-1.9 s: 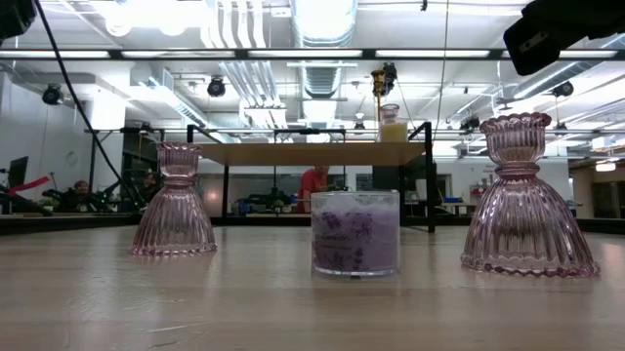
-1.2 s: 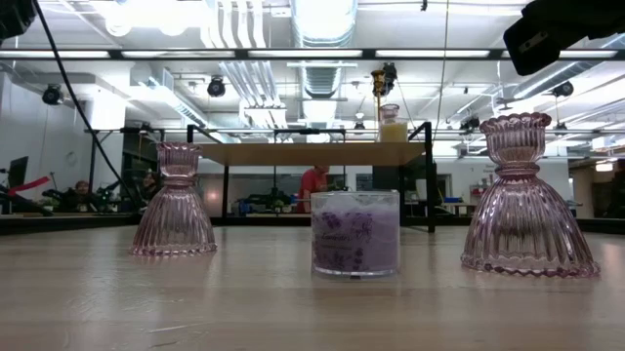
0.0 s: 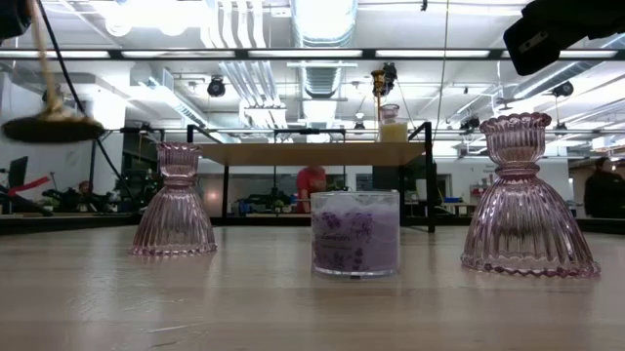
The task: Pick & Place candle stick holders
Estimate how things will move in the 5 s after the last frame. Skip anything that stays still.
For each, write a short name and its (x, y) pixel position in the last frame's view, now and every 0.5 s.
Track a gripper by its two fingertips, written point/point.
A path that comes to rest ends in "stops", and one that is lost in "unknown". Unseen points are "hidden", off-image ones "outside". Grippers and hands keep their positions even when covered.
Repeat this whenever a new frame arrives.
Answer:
gold metal candlestick holder: (47, 76) (186, 43) (247, 41) (288, 68) (311, 82) (325, 99) (330, 104) (331, 104) (332, 102) (335, 101) (337, 99)
robot's left gripper: outside outside outside (280, 27)/(281, 25) (306, 45)/(308, 44) (325, 76)/(326, 75) (328, 85)/(329, 85) (331, 84)/(332, 84) (330, 89)/(334, 87) (326, 94)/(333, 90) (303, 100)/(308, 95)

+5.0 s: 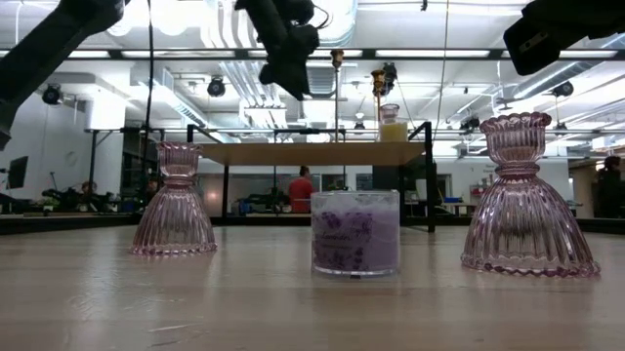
gold metal candlestick holder: hidden hidden hidden hidden hidden hidden hidden hidden hidden (141, 68) (276, 27)
robot's left gripper: (303, 100)/(308, 95) (289, 33)/(289, 23) (228, 1)/outside outside outside outside outside outside outside outside outside

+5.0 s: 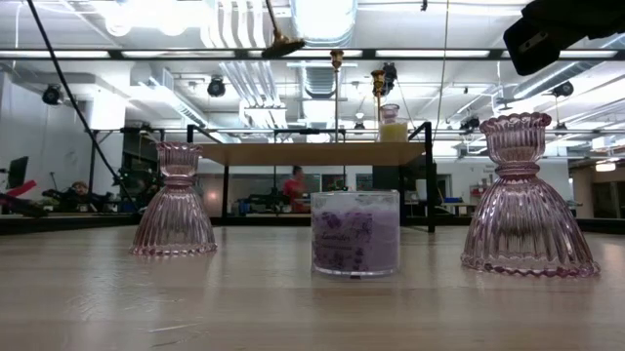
gold metal candlestick holder: (276, 27) (263, 68) (270, 93) (278, 99) (285, 103) (287, 102) stops
robot's left gripper: outside (253, 22)/(255, 21) (271, 66)/(272, 66) (288, 88)/(290, 88) (288, 92)/(290, 92) (290, 99)/(293, 98) (283, 87)/(292, 85) (267, 87)/(277, 84) (247, 71)/(251, 60) (171, 113)/(165, 96) (154, 153)/(145, 132)

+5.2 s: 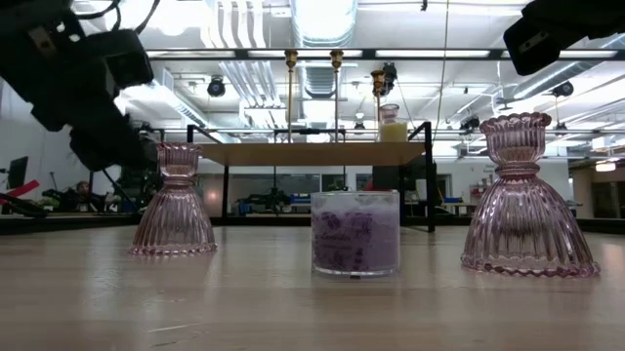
pink ribbed glass candlestick holder: (176, 201) (178, 201) (219, 201) (242, 200) (246, 200) (251, 189) (257, 176) (290, 140) (330, 97) (332, 104) (333, 122)
robot's left gripper: (151, 157)/(140, 137) (168, 184)/(157, 169) (216, 188)/(213, 174) (237, 191)/(237, 179) (247, 182)/(249, 161) (266, 167)/(270, 150) (268, 156)/(275, 144) (309, 104)/(324, 93) (336, 76)/(351, 66) (325, 86)/(338, 78) (329, 103)/(343, 97)

